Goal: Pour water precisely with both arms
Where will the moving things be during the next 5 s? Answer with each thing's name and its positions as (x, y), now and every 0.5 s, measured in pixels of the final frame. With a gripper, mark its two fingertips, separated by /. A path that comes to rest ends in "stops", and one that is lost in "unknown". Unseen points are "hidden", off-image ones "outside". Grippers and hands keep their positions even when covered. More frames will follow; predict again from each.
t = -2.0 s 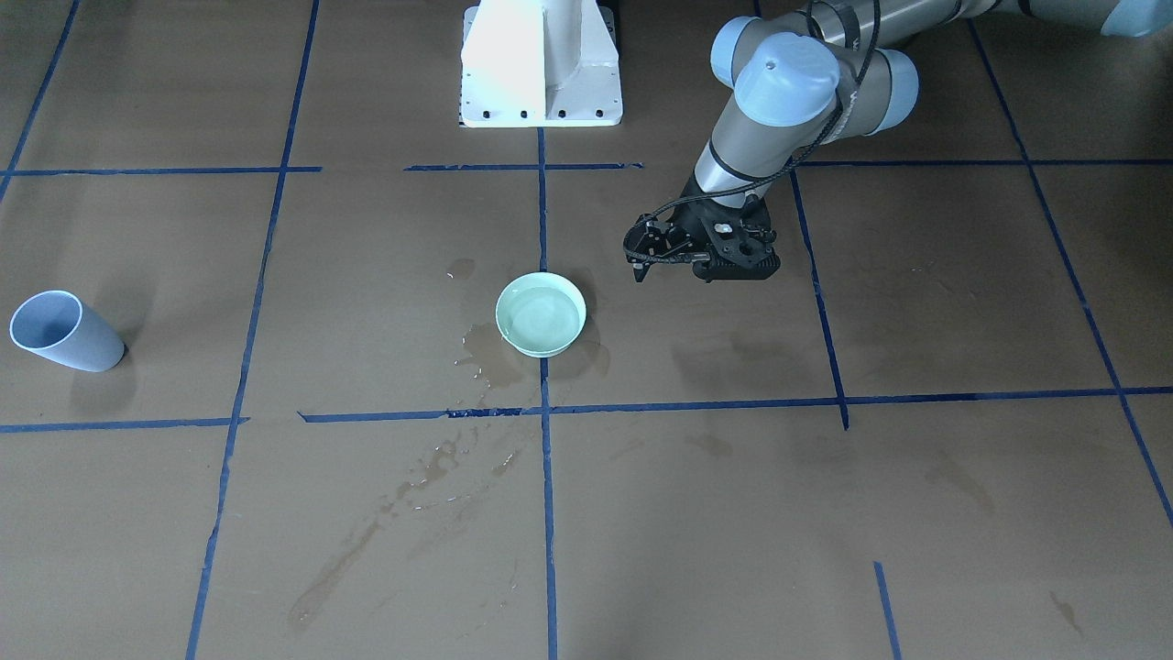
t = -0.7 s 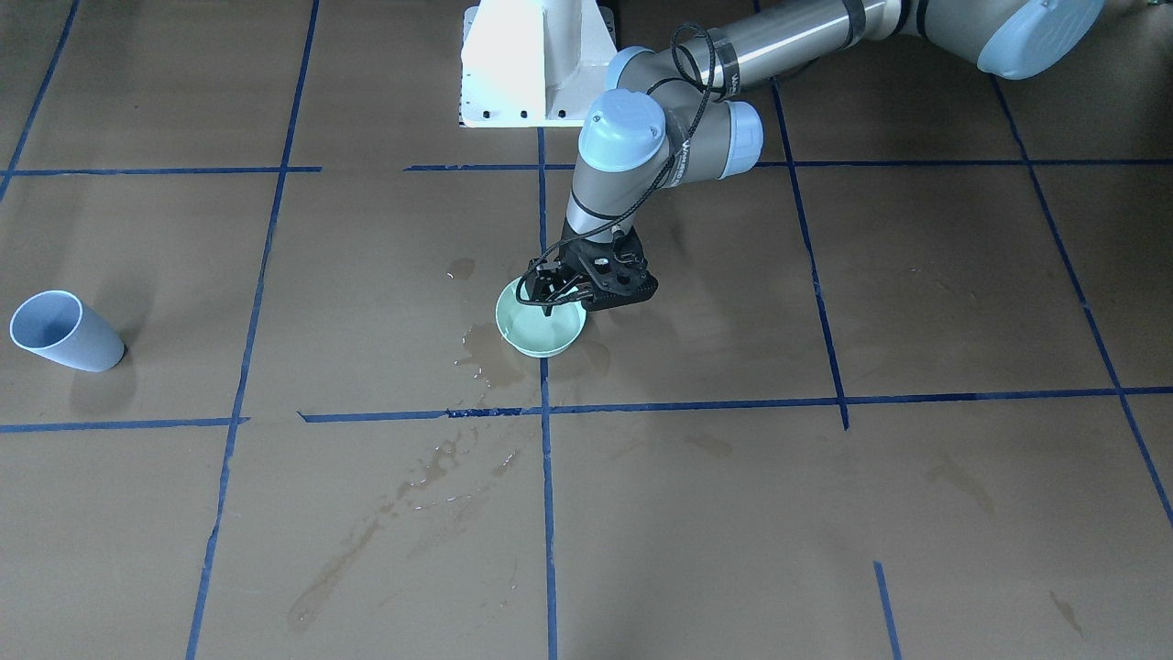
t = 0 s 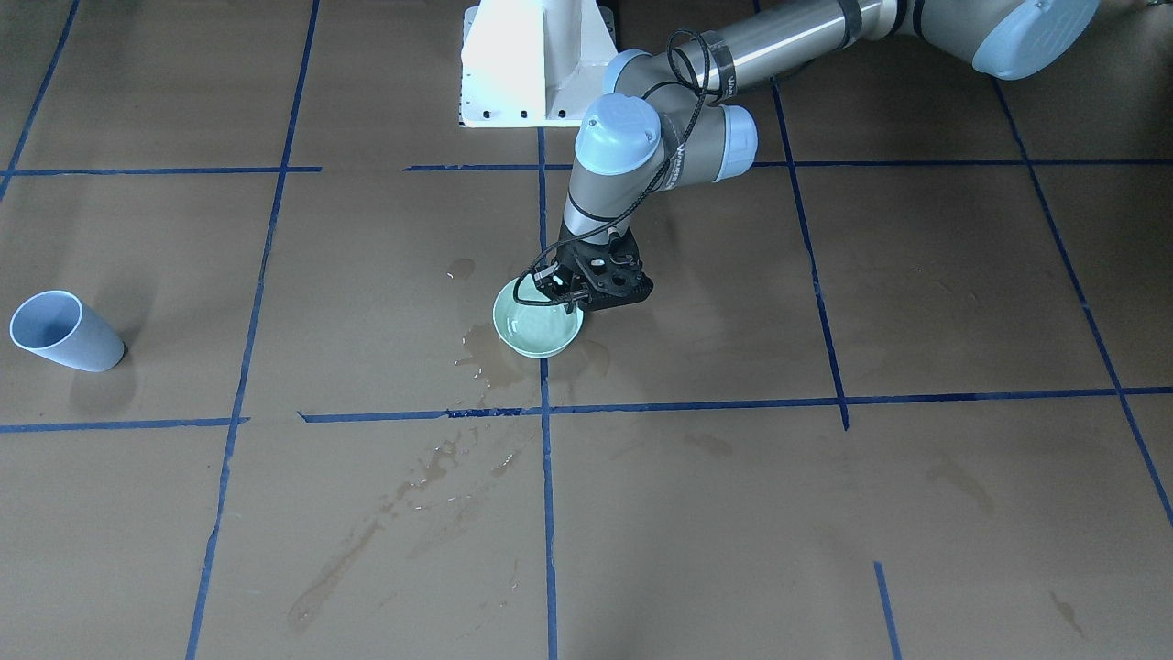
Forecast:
pale green bowl: (537, 317) (544, 315) (577, 308) (716, 302) (881, 301) (960, 275) (1008, 261) (989, 274) (971, 287) (959, 292) (952, 292)
robot's left gripper: (573, 310)/(564, 312) (571, 313)/(568, 313) (608, 308)/(606, 309) (730, 310)/(728, 311) (908, 313)/(906, 313) (1023, 281)/(1021, 280) (1040, 276)/(1038, 275) (1028, 295)/(1027, 294) (993, 300)/(991, 300) (979, 299)/(978, 299) (971, 299)/(965, 298)

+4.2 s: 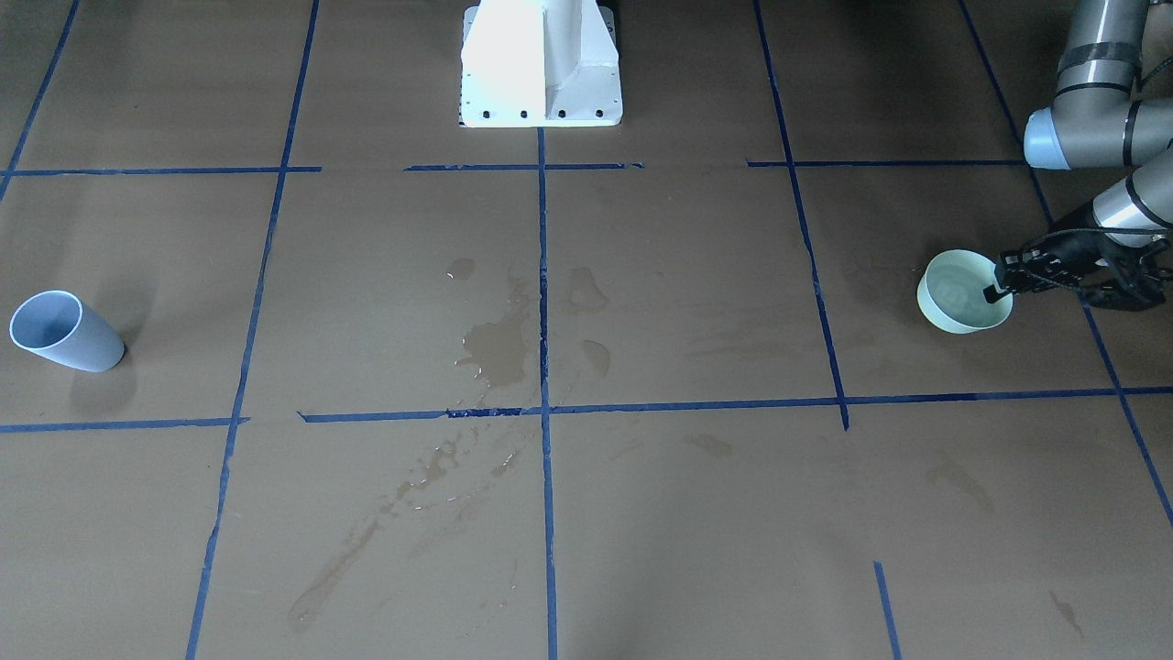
robot's left gripper: (987, 300)/(985, 300) (974, 298)/(972, 298) (976, 300)/(958, 298) (995, 298)/(945, 289) (1050, 302)/(995, 289) (1157, 284)/(1091, 268) outside outside outside outside outside

